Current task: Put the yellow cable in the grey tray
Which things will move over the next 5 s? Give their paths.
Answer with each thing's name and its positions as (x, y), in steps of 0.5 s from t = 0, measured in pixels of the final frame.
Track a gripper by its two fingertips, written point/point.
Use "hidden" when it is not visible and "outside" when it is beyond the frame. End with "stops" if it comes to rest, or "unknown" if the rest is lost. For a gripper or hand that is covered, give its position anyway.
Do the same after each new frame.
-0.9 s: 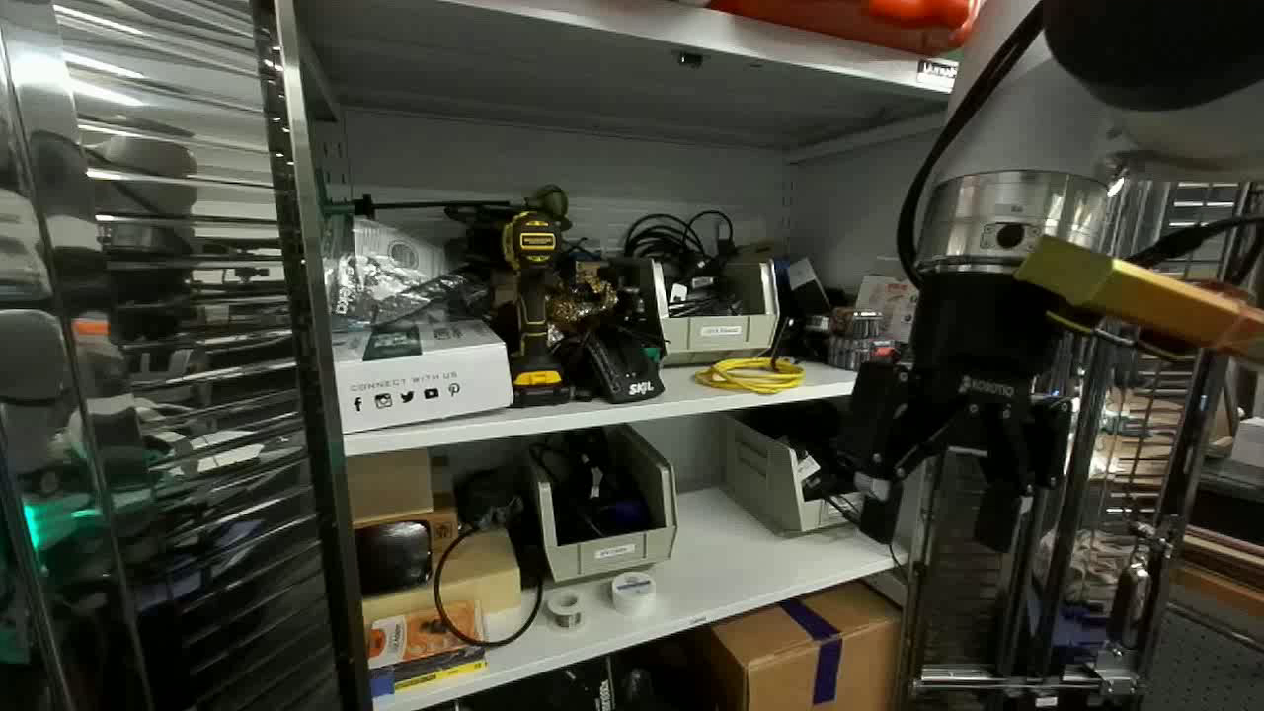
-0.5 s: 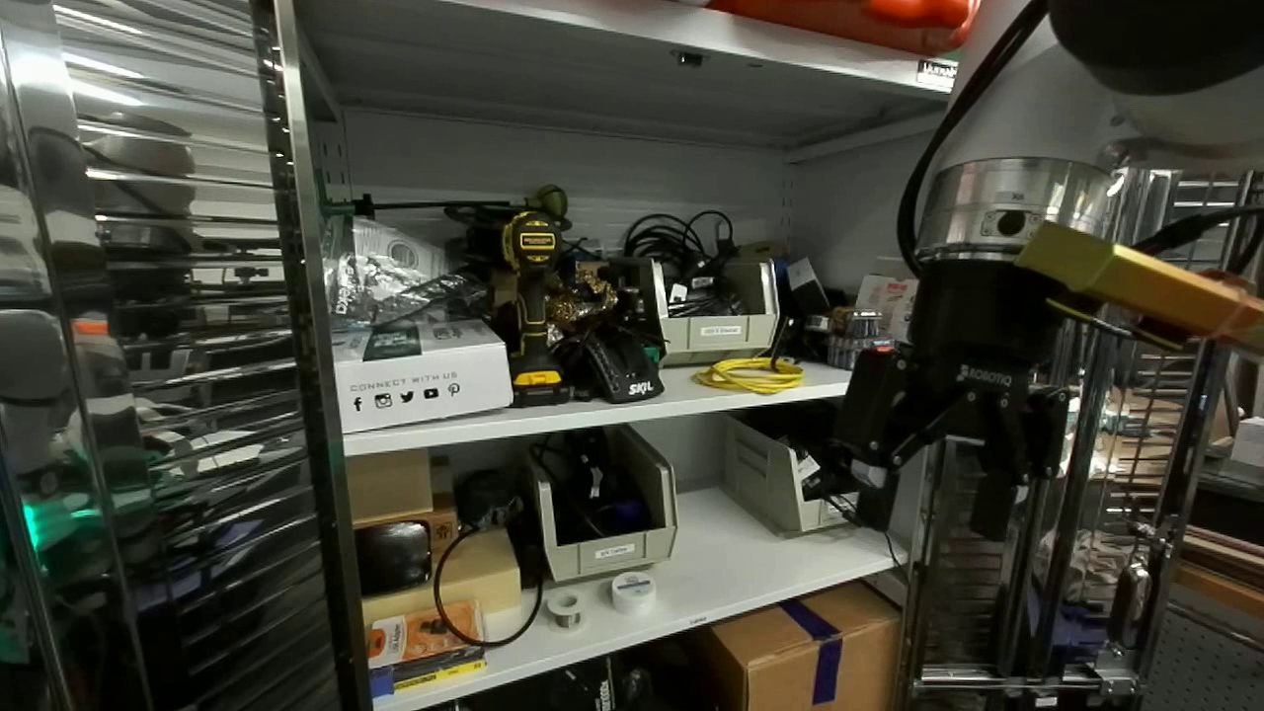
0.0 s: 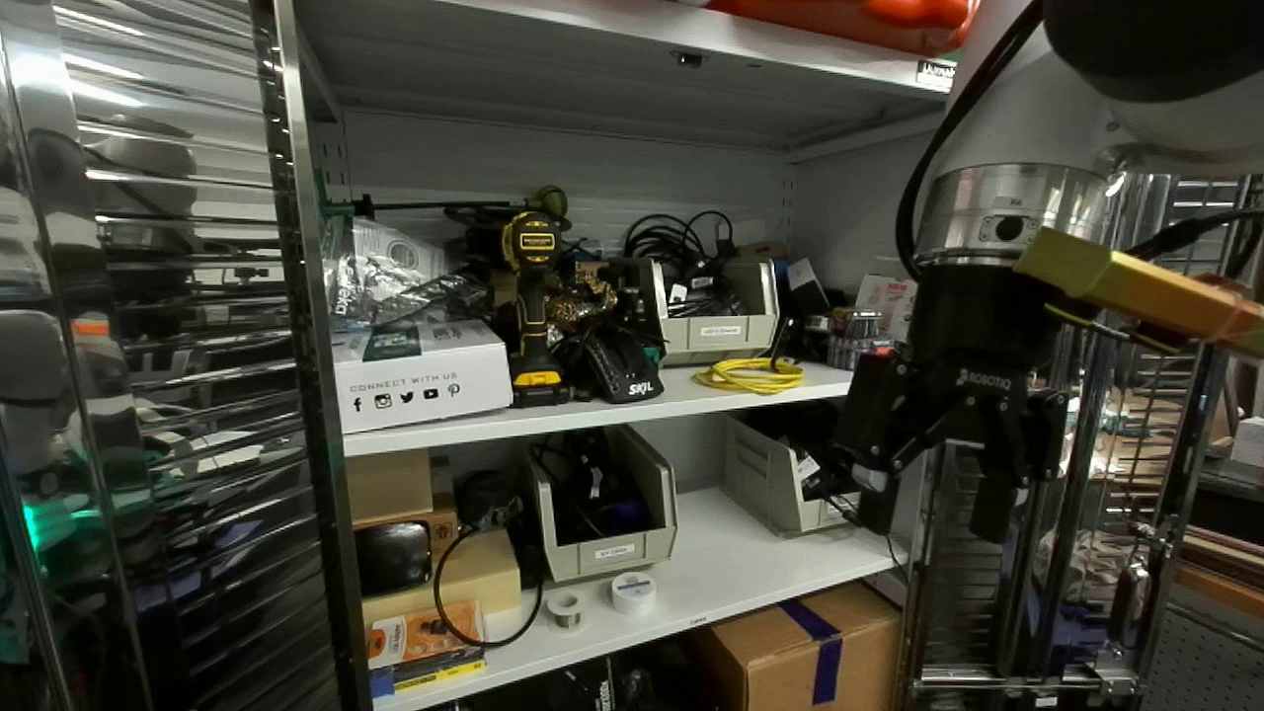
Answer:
yellow cable: (751, 373) (751, 373) (751, 373) (751, 373) (751, 373) (751, 373) (752, 375) (784, 379) (800, 367) (781, 313) (758, 253)
gripper: (982, 534)/(878, 528) (935, 500)/(871, 510) (856, 461)/(831, 485) (799, 382)/(792, 414) (779, 360)/(770, 389) (757, 373)/(746, 400) (752, 387)/(747, 401) (774, 394)/(773, 398) (793, 376)/(792, 381) (767, 302)/(764, 306) (748, 246)/(744, 251)

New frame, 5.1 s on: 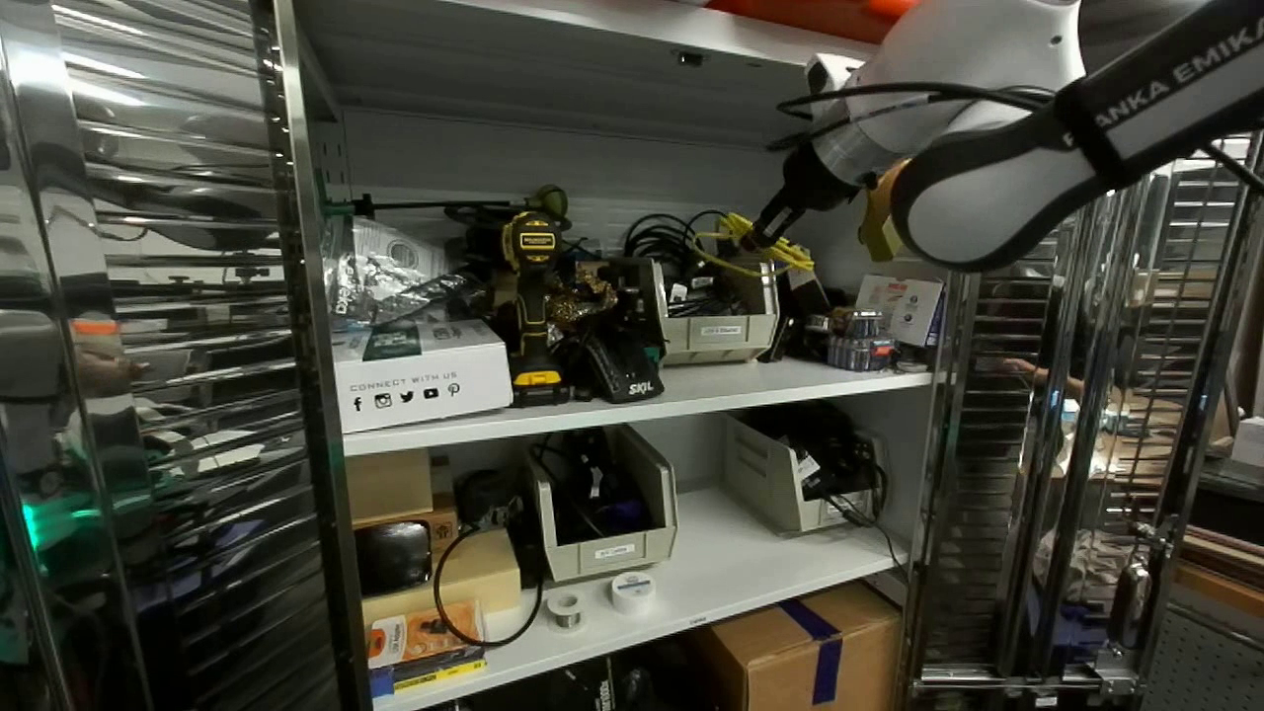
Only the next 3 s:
yellow cable: (754, 245) (768, 200) (724, 238) (688, 282) stops
gripper: (748, 241)/(745, 246) (766, 178)/(763, 183) (699, 258)/(696, 262) (681, 294)/(673, 304) (697, 262)/(666, 290) (714, 287)/(671, 313) (740, 360)/(688, 379)

